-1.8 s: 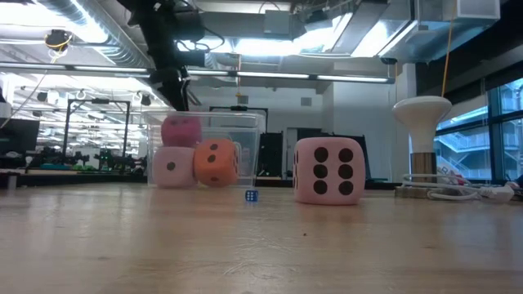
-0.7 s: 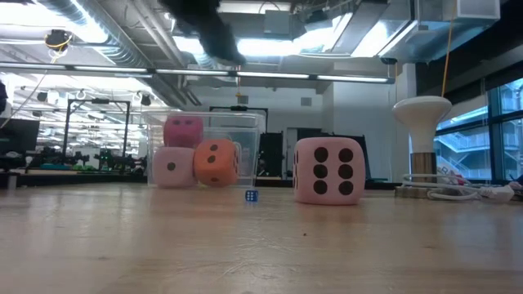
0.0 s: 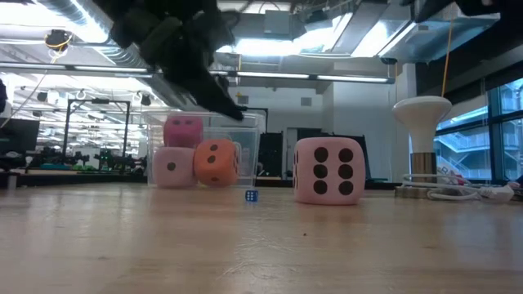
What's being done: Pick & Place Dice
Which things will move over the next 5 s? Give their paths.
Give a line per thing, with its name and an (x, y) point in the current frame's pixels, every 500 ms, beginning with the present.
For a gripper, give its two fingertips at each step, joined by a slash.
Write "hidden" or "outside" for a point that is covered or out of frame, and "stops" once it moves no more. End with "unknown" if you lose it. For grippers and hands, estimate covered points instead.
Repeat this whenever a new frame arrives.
robot's left gripper: (241, 116)/(229, 105) (254, 163)/(240, 161) (258, 192)/(246, 195) (253, 195)/(244, 198) (252, 207)/(246, 210) (243, 218)/(239, 219) (238, 209)/(237, 209) (230, 88)/(229, 88) (233, 55)/(233, 55) (217, 97)/(217, 96) (220, 103)/(219, 103)
robot's right gripper: (402, 9)/(413, 24) outside/(410, 9) outside/(408, 7) outside/(404, 4) outside/(402, 1) outside outside outside outside stops

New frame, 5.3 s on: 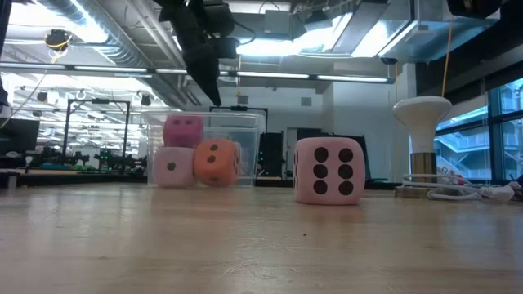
robot's left gripper: (219, 103)/(219, 103) (218, 104)/(218, 104) (219, 104)/(218, 102) (222, 75)/(224, 69) (199, 29)/(198, 13) (198, 12)/outside (183, 25)/(181, 8) (182, 26)/(180, 10) (180, 29)/(178, 14) stops
robot's right gripper: outside outside outside outside (366, 13)/(368, 30) (353, 40)/(344, 55) (351, 85)/(332, 82) (332, 92)/(313, 88) (323, 83)/(307, 83) (326, 82)/(307, 83) (327, 80)/(307, 84)

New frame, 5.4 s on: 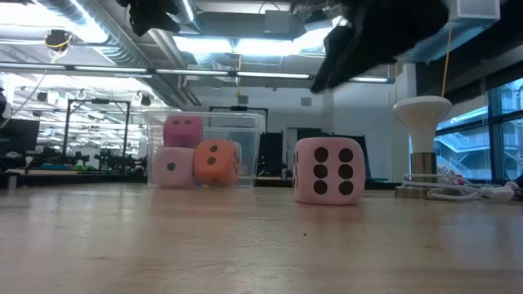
large light pink die: (329, 171) (323, 166) (321, 166) (318, 164) (315, 126) (304, 38) (299, 1) (297, 0) (293, 0) (285, 0) (274, 0)
robot's left gripper: (180, 29)/(178, 14) (177, 32)/(176, 17) (175, 34)/(173, 19) (175, 34)/(173, 19) (176, 33)/(174, 19) outside outside outside outside outside outside
robot's right gripper: (321, 89)/(308, 93) (323, 178)/(310, 152) (315, 186)/(308, 164) (308, 168)/(302, 151) (297, 118)/(300, 111) (289, 15)/(300, 20) outside outside outside outside outside

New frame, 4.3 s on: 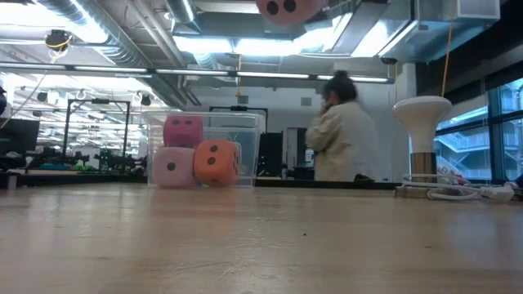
large light pink die: (290, 0) (278, 0) hidden hidden hidden hidden hidden hidden hidden hidden hidden

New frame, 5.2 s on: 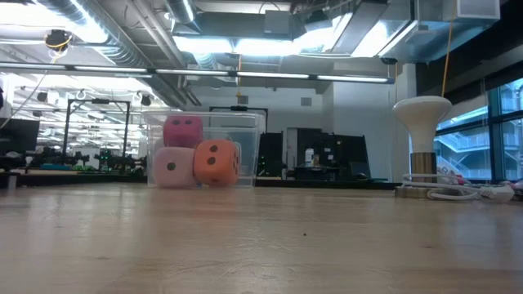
large light pink die: hidden hidden (239, 38) (237, 70) (234, 102) (232, 122) (233, 123) (231, 125) (231, 128) (233, 130) (235, 131)
robot's left gripper: outside outside (230, 25)/(230, 19) (222, 81)/(222, 78) (226, 104)/(227, 103) (225, 113)/(225, 113) (225, 114)/(226, 113) (225, 109)/(227, 107) (221, 93)/(224, 90) (209, 41)/(210, 27) (166, 1)/outside

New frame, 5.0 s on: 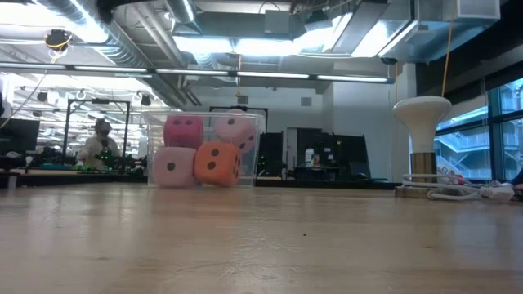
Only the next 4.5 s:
robot's left gripper: (166, 1)/outside (140, 16)/(137, 8) (131, 51)/(130, 45) (134, 81)/(132, 75) (136, 87)/(134, 83) (137, 80)/(136, 75) stops
robot's right gripper: outside outside outside outside outside outside outside outside outside/(460, 12) outside/(440, 18)

